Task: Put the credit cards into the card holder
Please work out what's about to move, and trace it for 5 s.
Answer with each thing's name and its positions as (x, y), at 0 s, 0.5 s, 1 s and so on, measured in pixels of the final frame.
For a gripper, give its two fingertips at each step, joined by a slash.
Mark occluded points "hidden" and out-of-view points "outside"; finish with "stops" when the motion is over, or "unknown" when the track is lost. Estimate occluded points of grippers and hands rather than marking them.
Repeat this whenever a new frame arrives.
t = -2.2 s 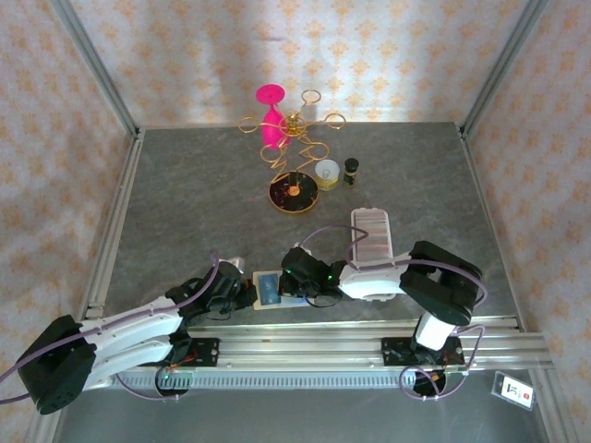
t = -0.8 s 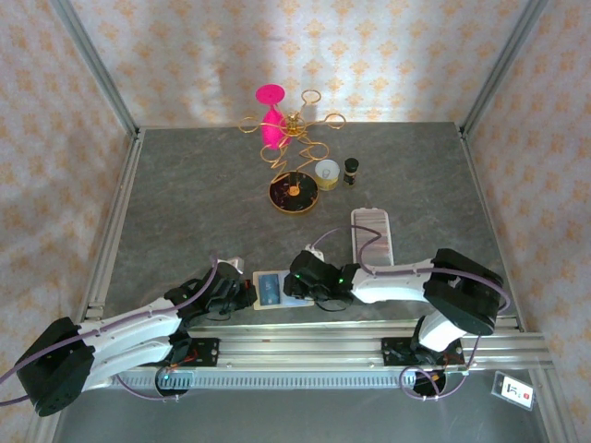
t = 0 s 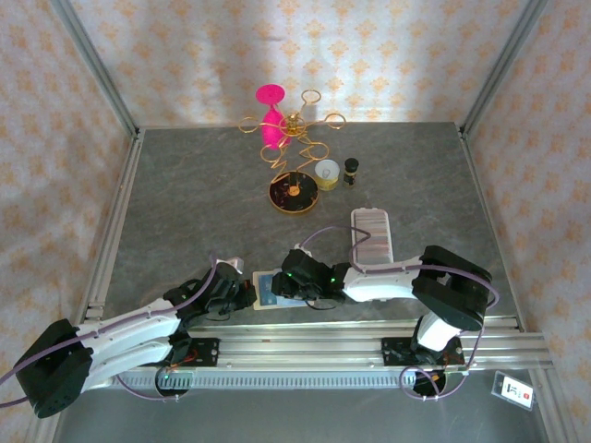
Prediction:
robot's left gripper: (256, 293)/(256, 293) (255, 293)/(256, 293) (255, 293)/(255, 293) (247, 290)/(251, 289) (245, 278)/(250, 276) (249, 269)/(257, 266) (253, 268)/(262, 265) (254, 270)/(264, 267) stops
robot's right gripper: (275, 285)/(286, 287) (270, 283)/(280, 285) (263, 281)/(273, 282) (254, 278)/(263, 280) (271, 243)/(279, 243) (323, 244)/(333, 226) (378, 277)/(380, 250) (373, 279)/(371, 253) (373, 280)/(371, 259) (374, 276)/(372, 264) (375, 275)/(374, 267)

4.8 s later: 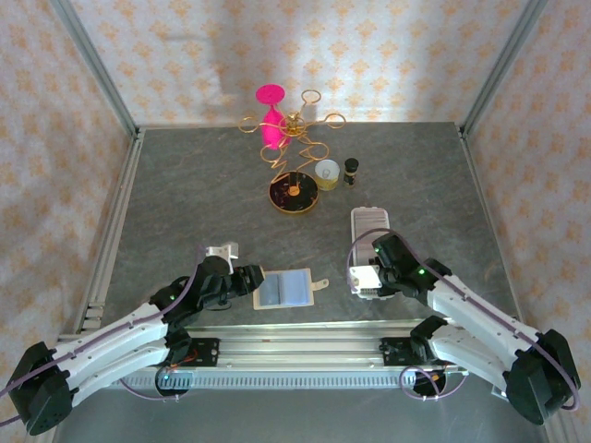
blue credit card: hidden hidden hidden hidden hidden hidden hidden hidden (309, 262) (291, 280) (289, 281)
robot's left gripper: (254, 274)/(262, 271) (254, 275)/(262, 273) (254, 276)/(262, 273) (255, 277)/(262, 275) (255, 278)/(262, 276) (255, 279)/(261, 277) (253, 281)/(260, 278) (248, 284)/(261, 280) (247, 286)/(260, 282) (252, 290)/(262, 287) (252, 293)/(261, 291)
robot's right gripper: (374, 275)/(373, 267) (375, 275)/(374, 268) (376, 275)/(375, 266) (376, 274)/(376, 268) (377, 274)/(377, 271) (378, 273)/(378, 273) (361, 252)/(361, 252) (332, 228)/(332, 228) (309, 270)/(309, 270) (294, 279)/(294, 279) (291, 280)/(291, 280)

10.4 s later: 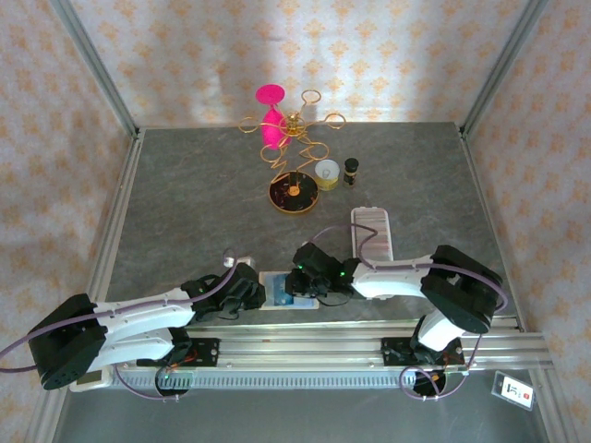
robot's right gripper: (288, 287)/(292, 287) (286, 287)/(291, 288) (288, 289)/(289, 289) (283, 289)/(286, 289) (288, 281)/(297, 282) (300, 291)/(311, 292) (297, 294)/(309, 295) (285, 292)/(297, 294) (280, 291)/(292, 292) (272, 287)/(283, 289) (268, 287)/(279, 289)

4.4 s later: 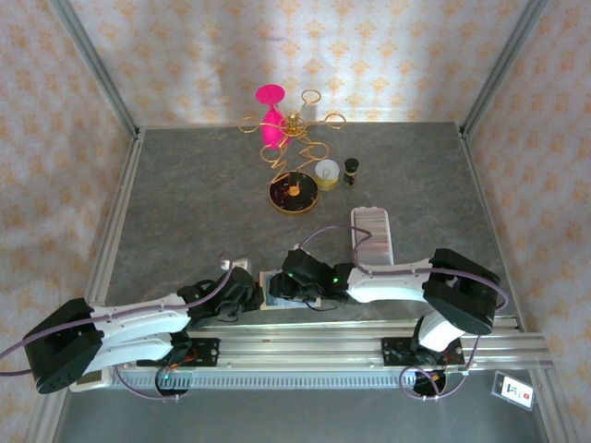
robot's left gripper: (261, 294)/(262, 294) (261, 294)/(262, 294) (261, 294)/(262, 294) (253, 290)/(257, 289) (254, 278)/(259, 278) (259, 279)/(265, 278) (259, 280)/(265, 280) stops
robot's right gripper: (273, 288)/(285, 289) (269, 287)/(281, 289) (266, 285)/(279, 286) (268, 272)/(284, 269) (314, 278)/(324, 252) (380, 279)/(383, 251) (375, 279)/(374, 252) (375, 277)/(374, 262) (377, 274)/(376, 268) stops

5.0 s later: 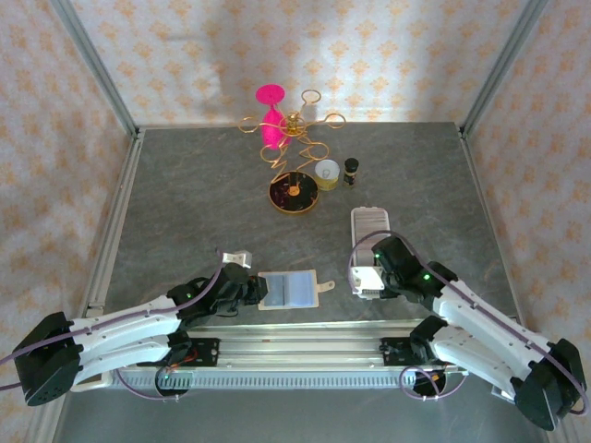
silver-white credit card: hidden hidden (355, 209) (329, 263) (307, 274) (293, 282) (291, 284) (290, 286) (288, 287) stops
robot's right gripper: (379, 272)/(378, 270) (381, 270)/(381, 270) (365, 215)/(365, 215) (334, 262)/(334, 262) (307, 275)/(307, 275) (298, 282)/(298, 282) (297, 284)/(297, 284) (298, 287)/(298, 287) (293, 288)/(293, 288) stops

